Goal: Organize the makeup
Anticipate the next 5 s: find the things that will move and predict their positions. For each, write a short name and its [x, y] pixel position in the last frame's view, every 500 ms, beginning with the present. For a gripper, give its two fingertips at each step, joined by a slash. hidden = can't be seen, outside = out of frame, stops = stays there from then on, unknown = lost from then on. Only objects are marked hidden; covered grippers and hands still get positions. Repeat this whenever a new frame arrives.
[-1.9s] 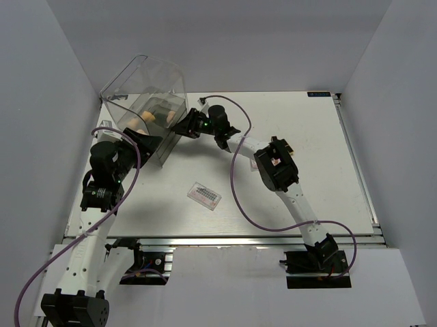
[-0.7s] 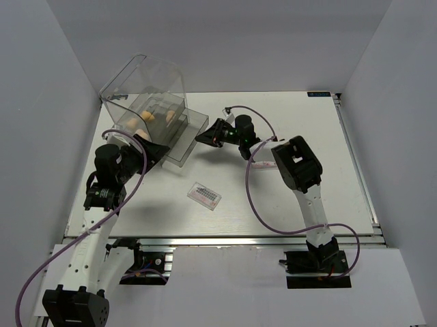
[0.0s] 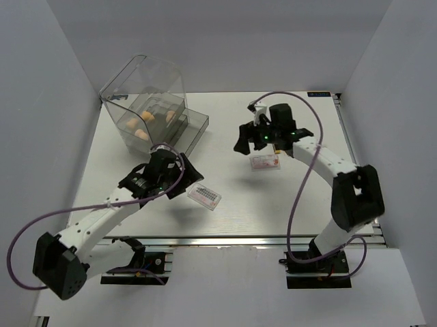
clear case of black eyelashes: [204, 196] [204, 196] [204, 196] [204, 194] [211, 189] [226, 162] hidden hidden [181, 146] stops
robot's left gripper: [185, 189]/[202, 177] [205, 200]/[223, 186] [199, 203]/[217, 191] [199, 199]/[211, 191] [208, 198]/[224, 191] [205, 150]/[223, 148] [172, 125]/[188, 129] [167, 127]/[185, 133] [183, 131]/[183, 131] [176, 152]/[194, 149] [170, 167]/[186, 161]
robot's right gripper: [235, 148]/[248, 141] [267, 142]/[283, 134] [272, 148]/[287, 143] [273, 148]/[288, 143] [275, 147]/[291, 142] [276, 146]/[291, 142] [274, 147]/[288, 142] [271, 157]/[282, 144] [275, 165]/[279, 145] [265, 167]/[263, 149] [263, 169]/[262, 153]

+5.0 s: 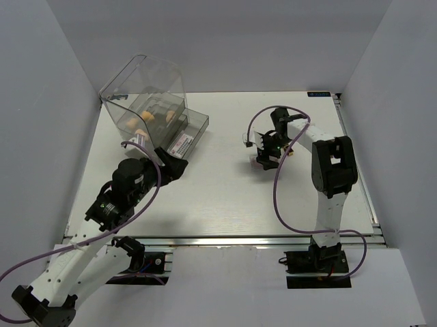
pink eyelash case: [265, 162] [265, 162] [262, 164] [227, 132] [191, 120] [186, 124] [185, 126] [186, 126] [186, 126] hidden hidden
robot's left gripper: [170, 167]/[186, 161] [168, 164]/[186, 158] [158, 160]/[176, 152] [149, 162]/[166, 153] [135, 170]/[153, 159] [132, 172]/[149, 160] [133, 171]/[151, 160] [138, 169]/[155, 158] [174, 150]/[174, 150] [198, 147]/[214, 146] [210, 149]/[210, 149]
robot's right gripper: [264, 169]/[262, 153] [265, 169]/[264, 157] [260, 173]/[258, 160] [226, 139]/[223, 124] [191, 125]/[189, 108] [181, 132]/[178, 116] [184, 136]/[181, 117] [185, 137]/[182, 118] [234, 111]/[234, 111] [261, 131]/[270, 124] [276, 133]/[276, 133]

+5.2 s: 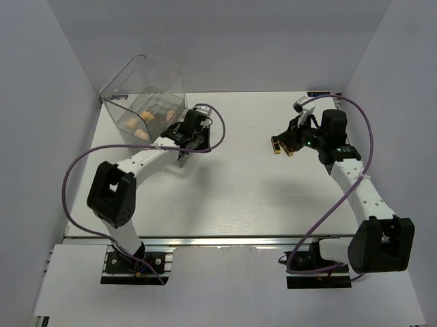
clear plastic drawer: [183, 136] [179, 135] [170, 130] [164, 127] stops
robot's left gripper: [205, 147]/[209, 147] [193, 143]/[205, 147] [182, 139]/[199, 145] [175, 136]/[194, 141] [172, 135]/[191, 141] [174, 139]/[194, 144] [172, 132]/[195, 134] [161, 143]/[184, 139] [157, 138]/[178, 129] [160, 131]/[181, 121] [166, 132]/[186, 122]
robot's right gripper: [277, 137]/[277, 137] [276, 140]/[276, 140] [276, 139]/[276, 139] [276, 139]/[276, 139] [276, 139]/[276, 139] [275, 139]/[275, 139] [246, 145]/[250, 141] [190, 153]/[196, 150] [176, 142]/[182, 143] [174, 138]/[179, 140] [173, 139]/[176, 140]

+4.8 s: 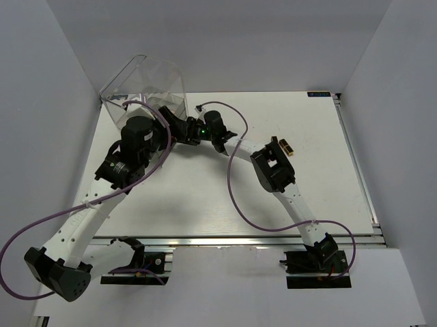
clear plastic drawer: [164, 134] [164, 134] [163, 134] [163, 134] [163, 134] [162, 134] [161, 134] [161, 134] [167, 137] [177, 141] [178, 142]
robot's left gripper: [164, 132]/[185, 122] [167, 130]/[187, 120] [167, 130]/[187, 120] [166, 129]/[186, 119] [169, 131]/[189, 121] [169, 131]/[189, 121] [172, 132]/[191, 122] stops
robot's right gripper: [173, 138]/[177, 140] [173, 138]/[174, 139] [178, 143]/[178, 143] [176, 140]/[179, 142] [173, 133]/[176, 135] [173, 137]/[176, 138] [172, 136]/[173, 137] [172, 136]/[172, 137] [179, 137]/[179, 137] [190, 139]/[193, 141] [208, 139]/[212, 139]

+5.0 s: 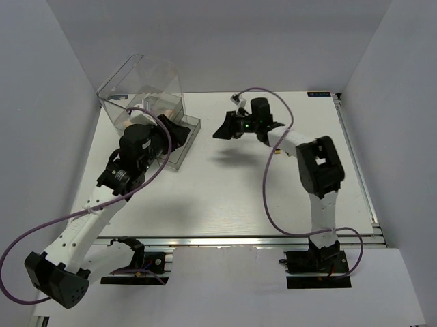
black and gold lipstick: [286, 147] [286, 147] [286, 147] [286, 147] [287, 146] [286, 146] [221, 129] [186, 138] [180, 143] [180, 144] hidden
robot's left gripper: [177, 133]/[188, 128] [194, 138]/[209, 134] [207, 148]/[222, 145] [209, 154]/[224, 151] [204, 157]/[219, 153] [197, 151]/[213, 147] [176, 135]/[194, 132] [151, 132]/[168, 128] [154, 136]/[172, 131] [171, 133]/[181, 130] [223, 137]/[240, 130]
robot's right gripper: [213, 136]/[218, 134] [278, 111]/[287, 107] [298, 149]/[311, 143] [287, 154]/[299, 148] [285, 148]/[293, 144] [284, 147]/[287, 144] [218, 131]/[219, 126] [188, 139]/[188, 134] [182, 144]/[179, 132] [191, 132]/[191, 130] [304, 112]/[318, 108]

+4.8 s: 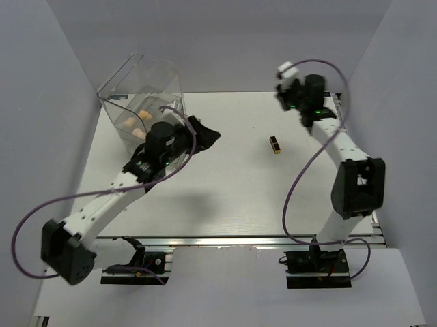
black and gold lipstick: [275, 144] [275, 144] [275, 144] [275, 144] [274, 143] [268, 134] [229, 128] [195, 136] hidden [174, 142] hidden
robot's left gripper: [206, 138]/[219, 134] [254, 136]/[273, 130] [231, 143]/[247, 139] [194, 145]/[213, 139] [184, 153]/[203, 145] [169, 154]/[187, 145] [162, 164]/[179, 153] [153, 168]/[169, 156] [149, 171]/[165, 158] [151, 169]/[167, 157] [181, 158]/[185, 156]
robot's right gripper: [274, 96]/[276, 95] [304, 132]/[317, 130] [270, 142]/[282, 140] [268, 142]/[280, 138] [272, 146]/[277, 144] [268, 143]/[272, 142] [230, 125]/[231, 120] [197, 130]/[196, 125] [179, 141]/[177, 136] [182, 144]/[178, 132] [246, 113]/[246, 113]

